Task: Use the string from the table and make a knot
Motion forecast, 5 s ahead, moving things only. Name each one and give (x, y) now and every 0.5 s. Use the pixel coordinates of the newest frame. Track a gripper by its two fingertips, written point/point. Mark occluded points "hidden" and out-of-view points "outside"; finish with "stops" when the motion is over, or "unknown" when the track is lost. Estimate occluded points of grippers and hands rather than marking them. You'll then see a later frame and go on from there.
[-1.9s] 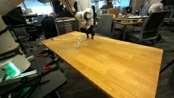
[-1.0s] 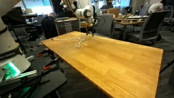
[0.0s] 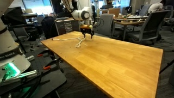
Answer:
gripper: (91, 38)/(85, 38) (90, 39)/(84, 38) (89, 40)/(86, 39) (83, 38)/(82, 38) (75, 36)/(75, 36) (76, 36)/(74, 36) (80, 28)/(74, 29) (84, 30)/(78, 32) (87, 32)/(81, 33) (86, 35)/(80, 36) (84, 36)/(80, 36)

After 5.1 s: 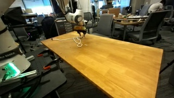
gripper: (84, 36)/(81, 36) (86, 36)/(83, 36) (89, 36)/(83, 36) (88, 36)/(83, 36) (87, 37)/(83, 37) (86, 37)/(85, 37) (86, 36)/(86, 36) (87, 34)/(84, 34) (89, 37)/(83, 37) (86, 38)/(81, 37) (85, 38)/(81, 37)

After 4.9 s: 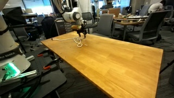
white string: (74, 40) (75, 40) (75, 39) (77, 36) (76, 31) (75, 30) (74, 30) (76, 33) (82, 39) (82, 42) (82, 43)
gripper: (85, 37)/(80, 37) (86, 38)/(84, 38) (86, 35)/(86, 35) (82, 20)/(82, 20) (77, 6)/(77, 6) outside outside outside (90, 9)/(89, 9) (90, 19)/(86, 20) (90, 20)/(83, 21)

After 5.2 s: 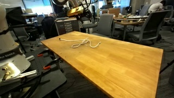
gripper: (91, 22)/(83, 23) (99, 27)/(89, 31) (94, 30)/(84, 33) (80, 34)/(71, 37) (80, 32)/(72, 36) (77, 32)/(71, 36) (73, 36)/(67, 38) (78, 37)/(73, 39) (80, 39)/(76, 41) (79, 40)/(79, 40) (74, 34)/(74, 34)

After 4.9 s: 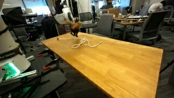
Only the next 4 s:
white string: (81, 42) (73, 38) (62, 34) (61, 32) (69, 30) (76, 28) (81, 30) (85, 33) (89, 36)
gripper: (77, 37)/(77, 37) (65, 27)/(65, 27) (49, 16)/(49, 16) (49, 7)/(49, 8) outside outside outside (103, 5)/(102, 6) (92, 21)/(91, 22)

